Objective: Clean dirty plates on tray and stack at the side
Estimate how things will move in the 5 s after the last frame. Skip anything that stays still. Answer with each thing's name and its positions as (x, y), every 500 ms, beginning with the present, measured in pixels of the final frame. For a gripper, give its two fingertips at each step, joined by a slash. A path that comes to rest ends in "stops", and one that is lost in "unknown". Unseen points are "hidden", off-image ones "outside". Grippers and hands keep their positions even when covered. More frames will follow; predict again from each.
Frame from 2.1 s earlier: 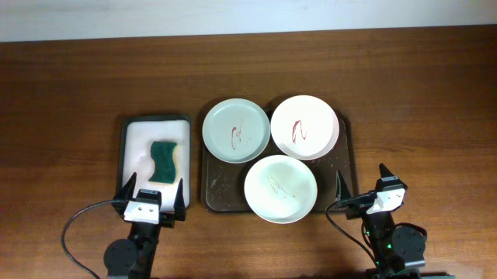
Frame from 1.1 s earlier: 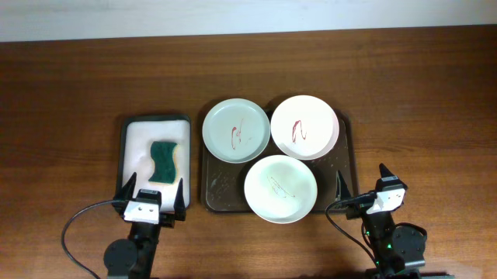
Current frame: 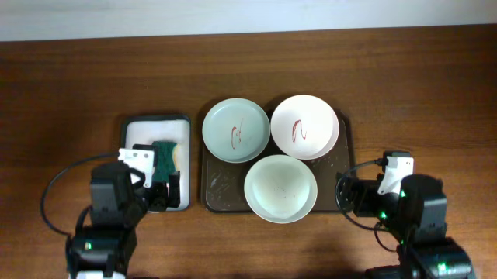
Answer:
green and yellow sponge: (164, 162) (164, 162) (164, 162) (165, 162) (165, 162) (164, 156) (159, 144) (152, 132) (168, 158) (186, 157) (204, 149)
cream plate: (280, 189) (280, 189) (280, 189) (280, 189) (280, 189) (276, 183) (273, 179) stops
pale pink plate: (304, 127) (304, 127) (304, 127) (304, 127) (304, 127) (310, 120) (314, 115) stops
small tray of soap foam: (155, 163) (155, 163) (155, 163) (155, 163) (155, 163) (155, 163) (155, 163) (155, 163) (156, 163) (160, 162) (165, 160)
robot's left gripper: (139, 170)/(179, 174) (137, 150)/(176, 148) (160, 161)/(177, 159) (169, 162)/(169, 162) (169, 162)/(169, 162) (169, 162)/(169, 162) (151, 133)/(151, 133) (148, 132)/(148, 132) (168, 159)/(168, 159) (191, 154)/(191, 154) (191, 129)/(191, 129)
robot's right gripper: (338, 175)/(376, 176) (329, 163)/(366, 165) (329, 163)/(366, 165) (327, 168)/(360, 171) (311, 179)/(322, 180) (306, 181)/(306, 181) stops

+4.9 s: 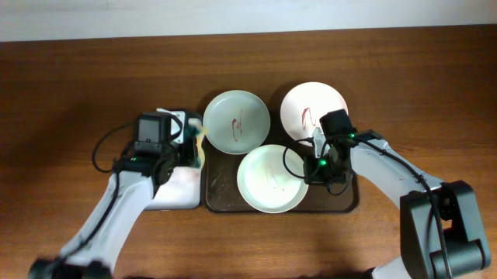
green and yellow sponge: (196, 146) (229, 157) (262, 168) (283, 174) (274, 171) (276, 172) (260, 163) (238, 162) (216, 163) (194, 165) (181, 166)
cream plate: (273, 179) (273, 179) (273, 179) (273, 179) (273, 178) (272, 178) (271, 178) (271, 179) (271, 178) (272, 178) (279, 168)
robot's left gripper: (193, 144)/(193, 144) (224, 138)/(224, 138) (274, 167)/(274, 167) (279, 173)/(279, 173) (273, 161)/(273, 161) (283, 177)/(283, 177) (261, 168)/(261, 168) (222, 156)/(222, 156) (179, 161)/(179, 161) (179, 163)/(186, 161) (173, 161)/(194, 158)
robot's right gripper: (306, 180)/(306, 180) (306, 180)/(306, 180) (306, 180)/(306, 180) (305, 180)/(306, 180) (305, 181)/(305, 181) (306, 181)/(306, 181) (305, 182)/(305, 182) (299, 181)/(310, 182) (303, 180)/(305, 180) (304, 182)/(304, 182) (313, 159)/(313, 159)

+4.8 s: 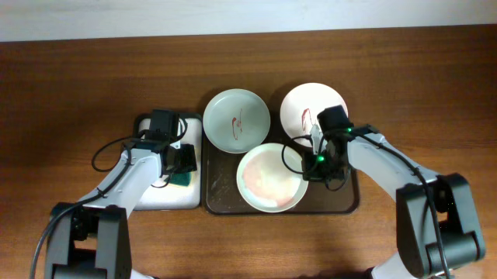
cream plate: (272, 177) (290, 154) (278, 150) (299, 134) (319, 118) (388, 131) (398, 144) stops
pale blue plate: (236, 121) (236, 121) (236, 121) (236, 121) (236, 121) (236, 121) (236, 121) (236, 121) (236, 121) (236, 121) (246, 139)
robot's left gripper: (172, 163)/(193, 160) (173, 158)/(194, 155) (185, 157)/(185, 157) (170, 164)/(193, 160) (181, 168)/(182, 168) (173, 170)/(189, 167) stops
robot's right gripper: (304, 178)/(304, 178) (324, 149)/(324, 149) (311, 145)/(311, 145) (313, 135)/(314, 135) (361, 126)/(362, 126) (421, 150)/(421, 150) (422, 152)/(433, 162) (352, 123)/(369, 129) (279, 95)/(301, 88) (259, 104)/(274, 99) (266, 120)/(266, 120)

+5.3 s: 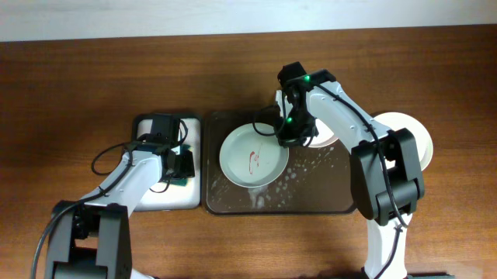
green and yellow sponge: (180, 165) (179, 158) (174, 145) (164, 133) (159, 129) (158, 129) (166, 139) (204, 144) (253, 160) (255, 165) (253, 159)
robot's left gripper: (171, 170)/(191, 167) (182, 162)/(182, 162) (176, 144)/(176, 144) (168, 142)/(168, 142) (158, 133)/(158, 133) (157, 132)/(157, 132) (168, 142)/(168, 142) (200, 145)/(200, 145) (257, 160)/(257, 160) (255, 166)/(255, 166) (253, 161)/(253, 161)
robot's right gripper: (285, 146)/(285, 146) (286, 161)/(286, 161) stops

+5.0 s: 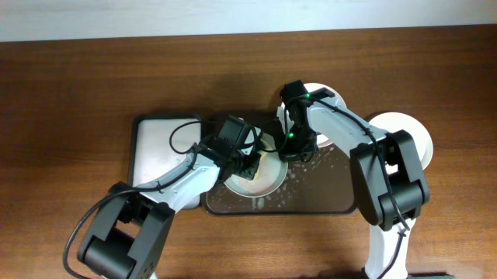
green and yellow sponge: (253, 159) (256, 161) (244, 153) (238, 160) (249, 166) (257, 170) (251, 166) (231, 155) (192, 156) (171, 159) (173, 161)
pale blue plate: (253, 164) (249, 169) (246, 163) (251, 167) (251, 170) (250, 171) (248, 165) (249, 164) (258, 162) (278, 149) (271, 148)
robot's left gripper: (253, 161)/(253, 161) (256, 163)/(257, 164) (243, 155)/(244, 155) (238, 161)/(238, 161) (253, 173)/(254, 173) (259, 177)/(259, 177) (247, 173)/(247, 173) (225, 155)/(225, 155) (188, 155)/(188, 155) (172, 162)/(172, 162) (173, 163)/(173, 163)
robot's right gripper: (284, 160)/(284, 160) (273, 160)/(278, 158) (280, 162)/(290, 161) (282, 173)/(286, 173) (281, 172)/(282, 172) (272, 172)/(283, 173) (279, 163)/(279, 163) (275, 161)/(286, 161) (287, 167)/(287, 167) (312, 143)/(312, 143) (296, 142)/(296, 142)

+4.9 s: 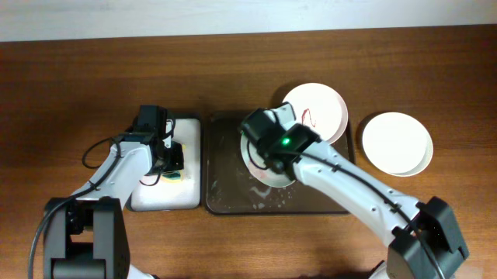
green and yellow sponge: (173, 161) (173, 161) (173, 161) (173, 161) (173, 161) (173, 161) (173, 161) (173, 161) (175, 158) (225, 149) (255, 156)
pale blue plate: (274, 150) (259, 141) (269, 130) (361, 127) (398, 138) (398, 143) stops
pale pink plate: (314, 115) (314, 115) (314, 115) (314, 115) (314, 115) (314, 115) (314, 115) (303, 123) (259, 156) stops
robot's left gripper: (173, 163)/(173, 163) (173, 163)/(173, 163) (173, 162)/(173, 162) (173, 162)/(173, 162) (173, 162)/(174, 162) (173, 162)/(174, 162) (173, 163)/(174, 163) (173, 163)/(174, 163) (176, 159)/(177, 159) (236, 149)/(236, 149) (263, 162)/(263, 162)
robot's right gripper: (300, 142)/(300, 142) (282, 137)/(282, 137) (300, 130)/(301, 130) (402, 134)/(402, 134) (406, 135)/(427, 156) (342, 108)/(360, 111) (336, 104)/(348, 106) (333, 127)/(333, 127) (290, 149)/(290, 149) stops

